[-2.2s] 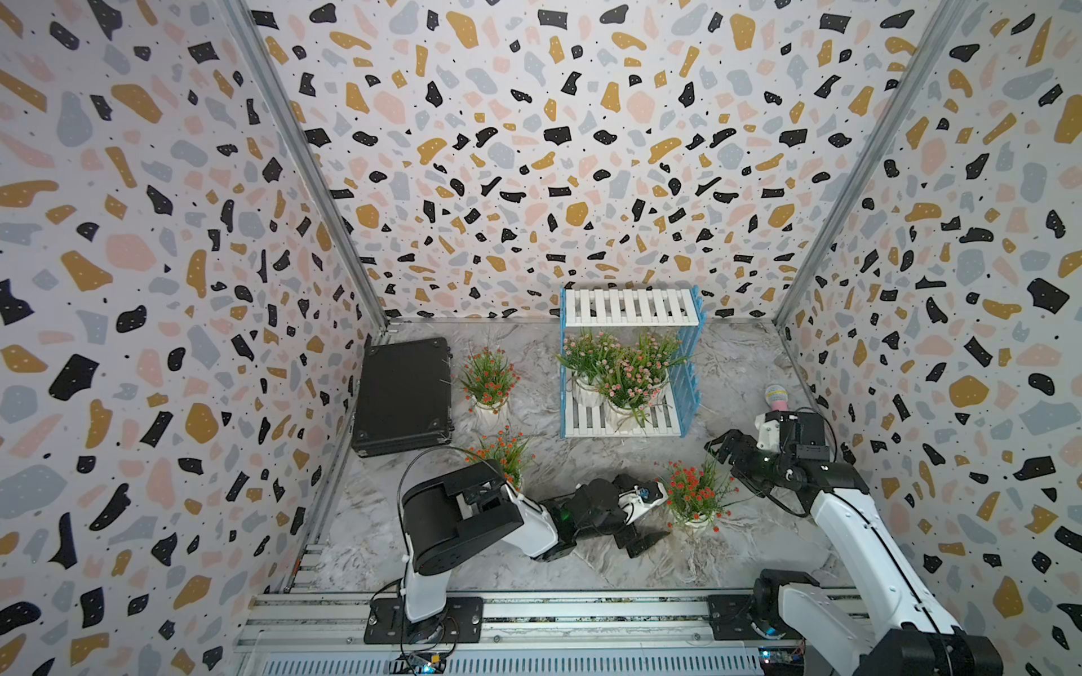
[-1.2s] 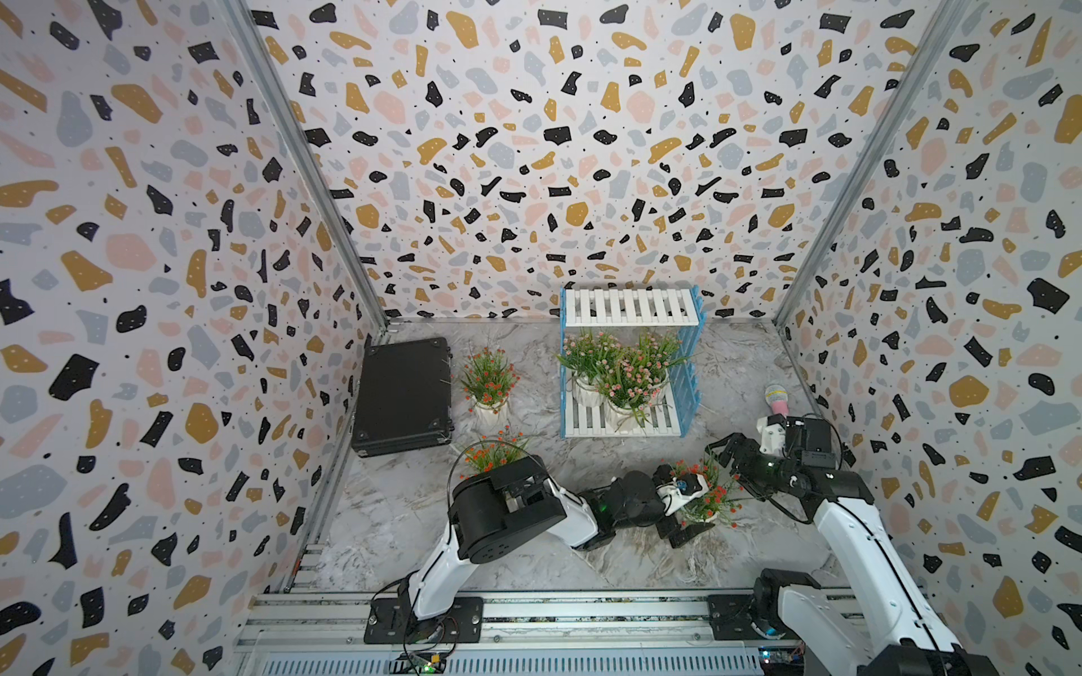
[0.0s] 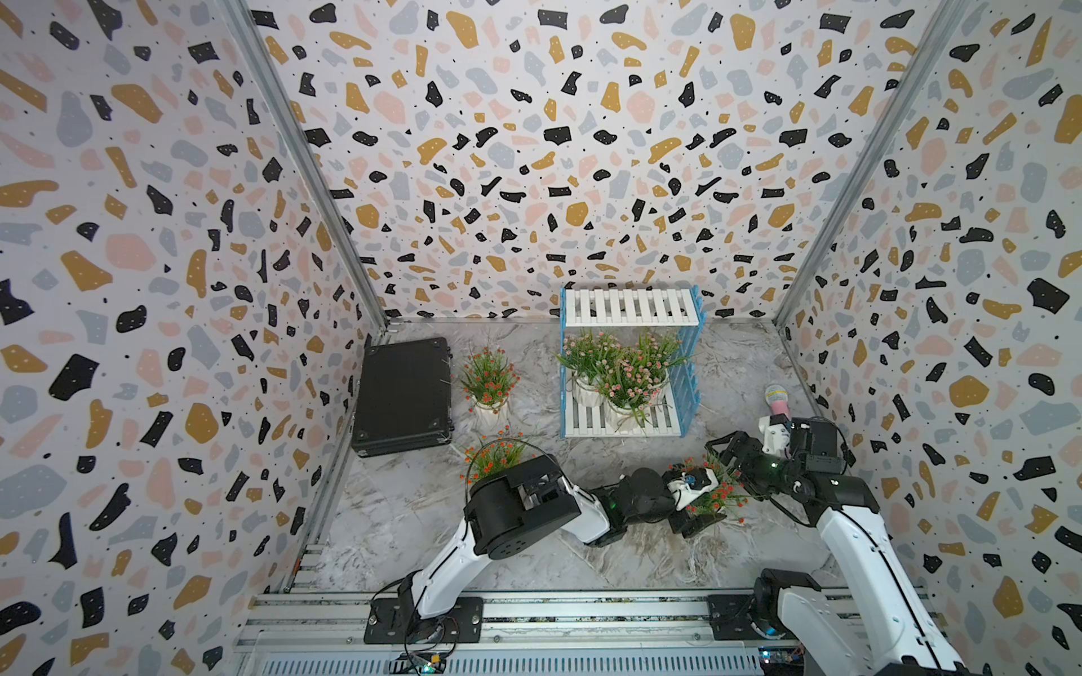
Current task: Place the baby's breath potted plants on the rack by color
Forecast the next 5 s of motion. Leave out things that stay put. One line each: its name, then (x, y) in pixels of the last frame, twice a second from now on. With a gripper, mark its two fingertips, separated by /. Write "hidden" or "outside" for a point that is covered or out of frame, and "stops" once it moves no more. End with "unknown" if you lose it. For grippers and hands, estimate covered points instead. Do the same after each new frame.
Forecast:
red baby's breath in white pot: (712, 492) (686, 495) (663, 421) (620, 302) (596, 265) (594, 264) stops
robot's left gripper: (709, 481)/(725, 519) (683, 483)/(700, 521) (659, 390)/(688, 424) (602, 275)/(638, 297) (587, 261)/(619, 279) (587, 260)/(618, 277) (582, 261)/(614, 277) (582, 261)/(613, 278) (579, 261)/(611, 279) (574, 259)/(612, 280) (578, 263)/(614, 288)
robot's right gripper: (707, 442)/(726, 466) (734, 416)/(763, 438) (739, 416)/(771, 436) (722, 425)/(752, 443) (710, 431)/(741, 445) stops

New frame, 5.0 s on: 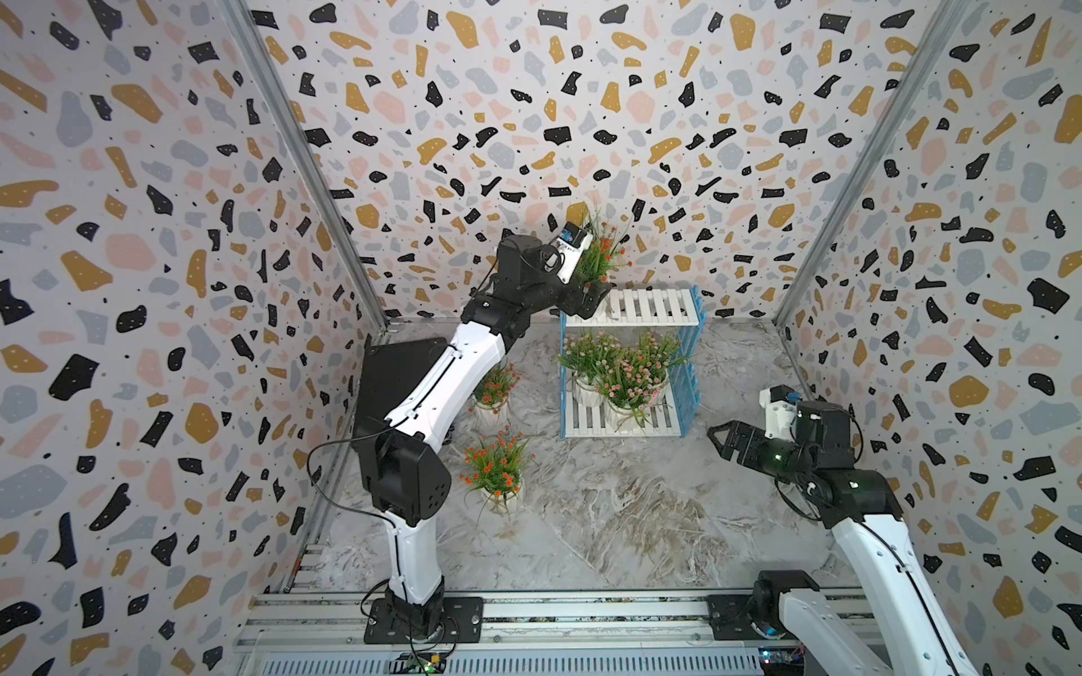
orange baby's breath in white pot: (497, 470) (497, 470) (497, 470) (495, 470) (494, 470) (484, 477) (478, 477) (477, 477) (506, 474) (560, 411) (620, 336)
robot's left gripper: (578, 263)/(614, 288) (555, 254)/(592, 279) (474, 262)/(515, 266) (441, 366)/(484, 355) (439, 411)/(483, 399) (438, 418)/(482, 407) stops
robot's right gripper: (707, 429)/(738, 441) (706, 430)/(737, 442) (640, 434)/(673, 428) (544, 492)/(567, 460) (510, 493)/(526, 457) (483, 505)/(497, 465) (470, 499)/(484, 460) (461, 493)/(475, 457) (492, 499)/(507, 464) (530, 449)/(555, 412) (602, 355)/(638, 334)

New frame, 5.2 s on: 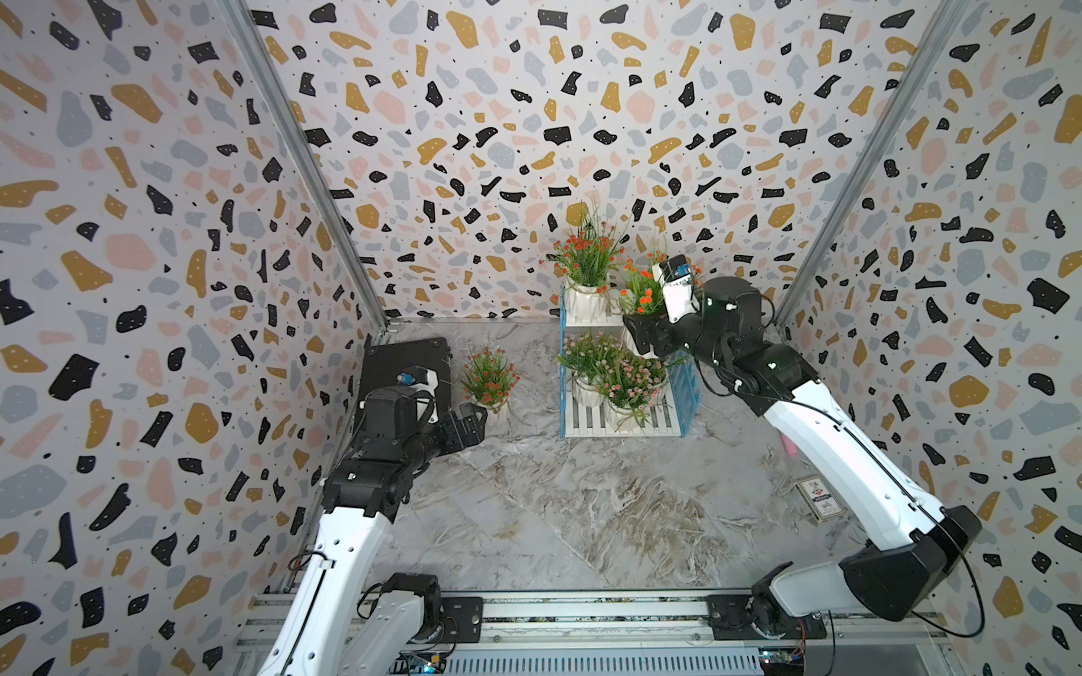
orange baby's breath in white pot: (644, 306) (663, 386) (681, 466) (678, 468) (676, 470) (675, 469) (675, 467) (676, 465) (677, 473) (658, 496) (643, 495)
robot's left gripper: (443, 424)/(485, 412) (444, 423)/(486, 411) (454, 426)/(494, 414) (480, 433)/(522, 429) (511, 447)/(554, 455) (530, 453)/(572, 466) stops
robot's right gripper: (625, 314)/(664, 298) (646, 261)/(676, 252) (689, 312)/(721, 307) (677, 407)/(710, 405) (664, 447)/(700, 443) (654, 458)/(690, 452) (643, 461)/(678, 452) (645, 457)/(677, 447) (640, 476)/(673, 462) (626, 519)/(654, 492) (612, 525)/(636, 493)

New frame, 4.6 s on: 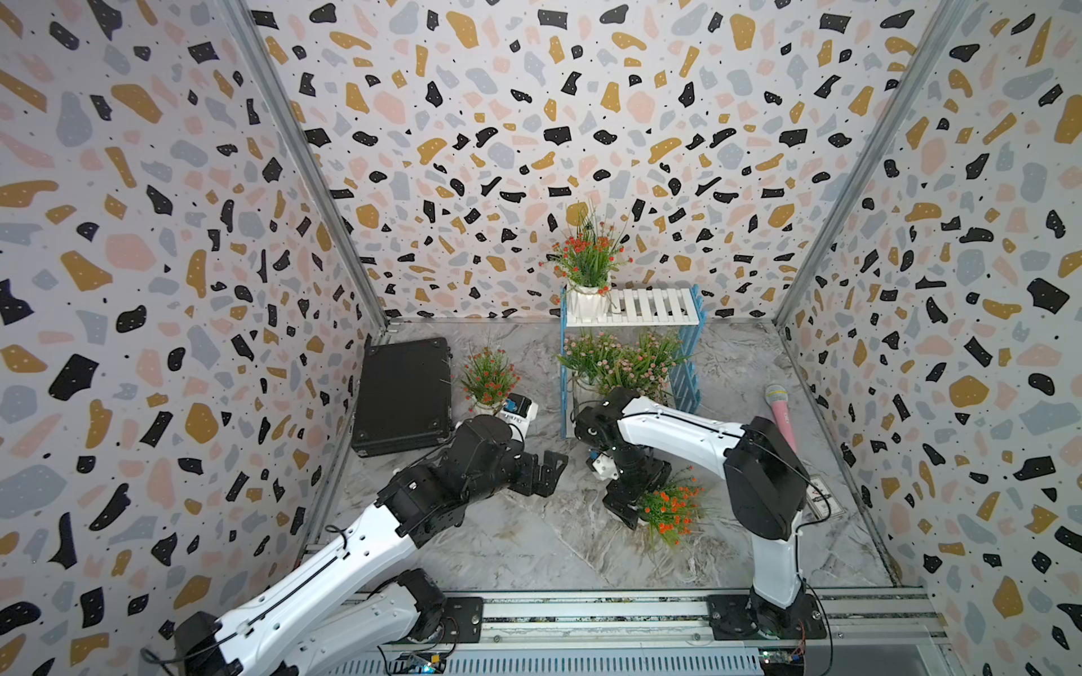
orange baby's breath in white pot: (654, 500) (640, 494) (626, 487) (611, 481) (599, 474) (594, 467) (593, 465) stops
robot's left gripper: (523, 446)/(566, 460) (526, 446)/(568, 461) (523, 444)/(566, 460) (515, 442)/(559, 458) (503, 441)/(548, 457) (479, 431)/(527, 444) (502, 462)/(546, 474) (525, 463)/(566, 480) (523, 451)/(565, 467) (514, 446)/(557, 462) (514, 445)/(557, 463)
robot's right gripper: (626, 527)/(652, 497) (614, 528)/(637, 496) (607, 523)/(629, 491) (594, 512)/(617, 477) (574, 487)/(597, 451) (550, 448)/(576, 412) (616, 405)/(656, 380) (628, 475)/(662, 458) (598, 512)/(627, 484) (582, 498)/(610, 467) (566, 482)/(595, 451)

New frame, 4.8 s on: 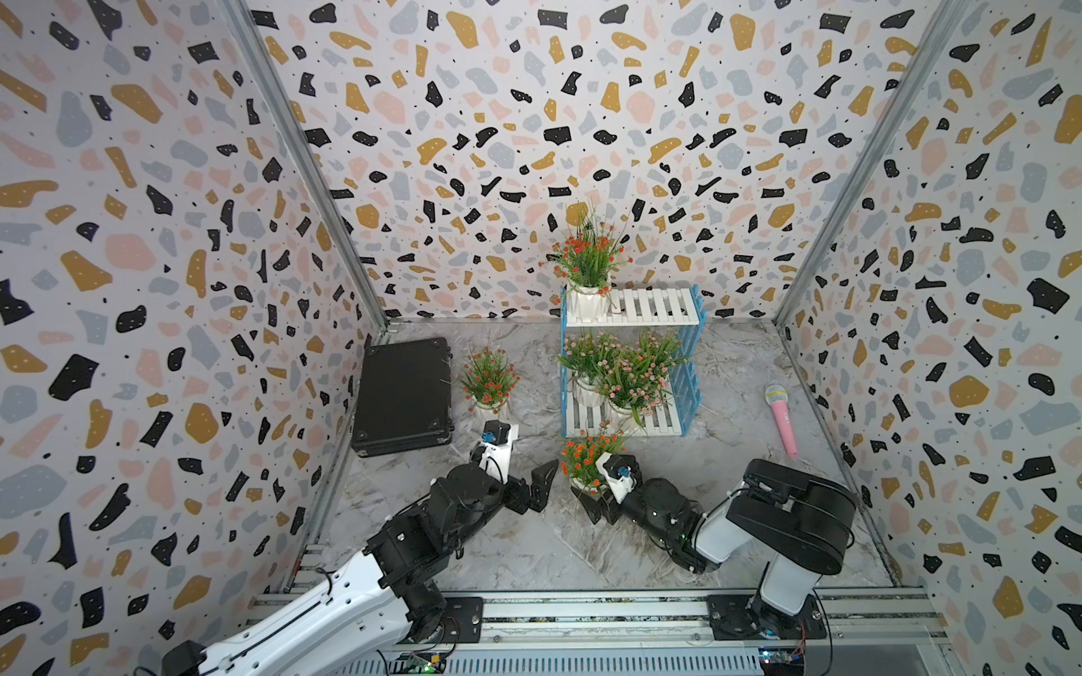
orange baby's breath in white pot: (588, 463) (585, 461) (589, 455) (600, 436) (614, 375) (629, 314) (640, 265) stops
robot's left gripper: (514, 445)/(557, 462) (513, 447)/(556, 465) (513, 447)/(556, 465) (513, 441)/(557, 458) (512, 442)/(556, 459) (511, 443)/(555, 460) (505, 444)/(550, 460) (504, 443)/(549, 460) (505, 444)/(550, 461) (507, 445)/(552, 462) (499, 429)/(545, 433)
robot's right gripper: (571, 486)/(600, 455) (563, 479)/(590, 450) (565, 476)/(590, 450) (582, 448)/(610, 419) (609, 380)/(643, 358) (628, 305)/(664, 290) (621, 267)/(654, 255) (614, 266)/(645, 255) (610, 262)/(646, 249) (613, 244)/(651, 227) (675, 245)/(720, 223)

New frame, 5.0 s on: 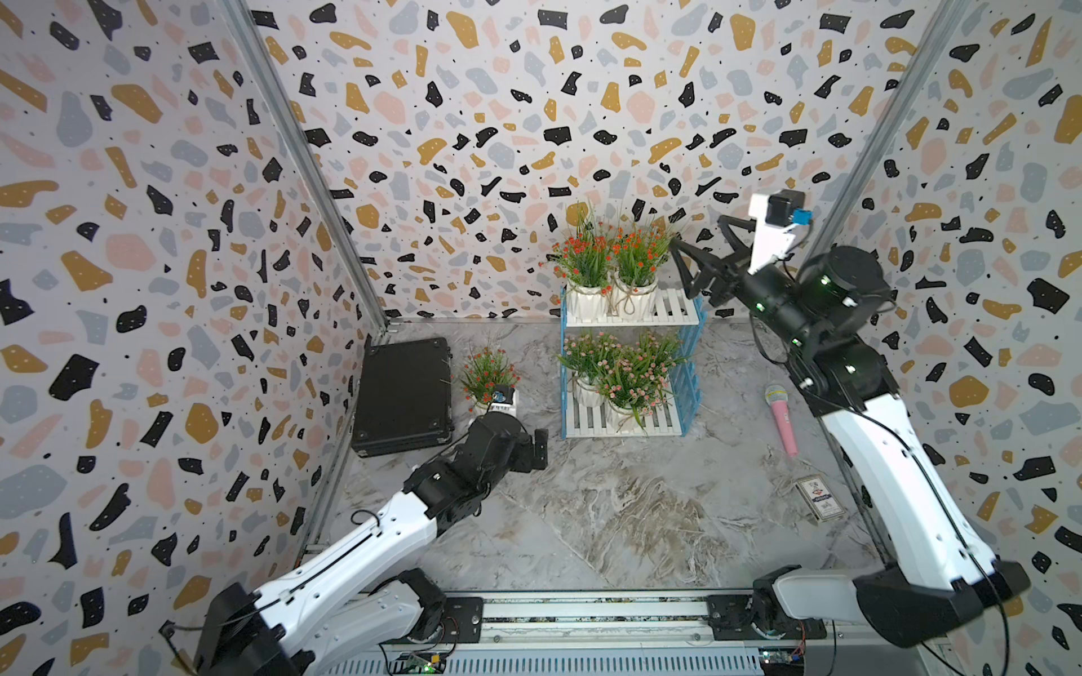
coral baby's breath in white pot: (489, 382) (489, 382) (489, 380) (490, 374) (496, 388) (516, 419) (565, 473) (596, 487) stops
robot's left gripper: (499, 429)/(545, 433) (488, 427)/(529, 421) (473, 407)/(513, 399) (477, 396)/(515, 389) (479, 407)/(512, 402) (505, 441)/(539, 444) (546, 485)/(579, 502) (575, 493)/(609, 520) (567, 494)/(606, 525) (526, 467)/(571, 487) (489, 445)/(535, 449)
robot's right gripper: (675, 245)/(720, 223) (654, 351)/(687, 332) (654, 359)/(686, 336) (655, 361)/(686, 337) (655, 366)/(686, 342) (656, 383)/(687, 360) (655, 413)/(684, 391) (653, 432)/(682, 414) (650, 443)/(678, 427) (647, 463)/(675, 455) (620, 516)/(643, 492)

